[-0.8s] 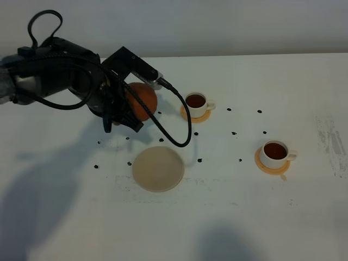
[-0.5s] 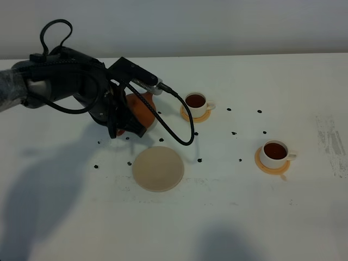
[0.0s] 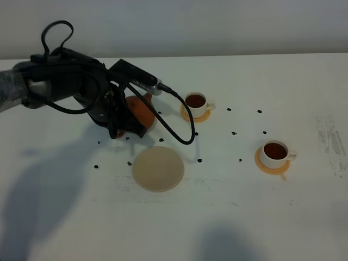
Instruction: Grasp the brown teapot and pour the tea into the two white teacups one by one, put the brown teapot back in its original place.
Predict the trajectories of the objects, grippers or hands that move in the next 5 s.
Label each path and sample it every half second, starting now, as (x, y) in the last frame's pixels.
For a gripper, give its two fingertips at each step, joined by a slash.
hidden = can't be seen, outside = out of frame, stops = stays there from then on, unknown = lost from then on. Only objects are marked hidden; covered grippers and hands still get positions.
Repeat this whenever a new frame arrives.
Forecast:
brown teapot: (136, 114) (150, 103) (155, 120) (153, 142) (155, 154) (155, 162) (155, 164) stops
black robot gripper: (125, 130)/(118, 125) (135, 121)/(128, 115) (138, 138)/(131, 132) (136, 161)/(128, 154) (138, 173)/(131, 166) (139, 180)/(132, 174) (139, 182)/(132, 175) (139, 182)/(132, 176) (141, 183)/(130, 174) (141, 180)/(120, 162) (91, 150)/(80, 125)

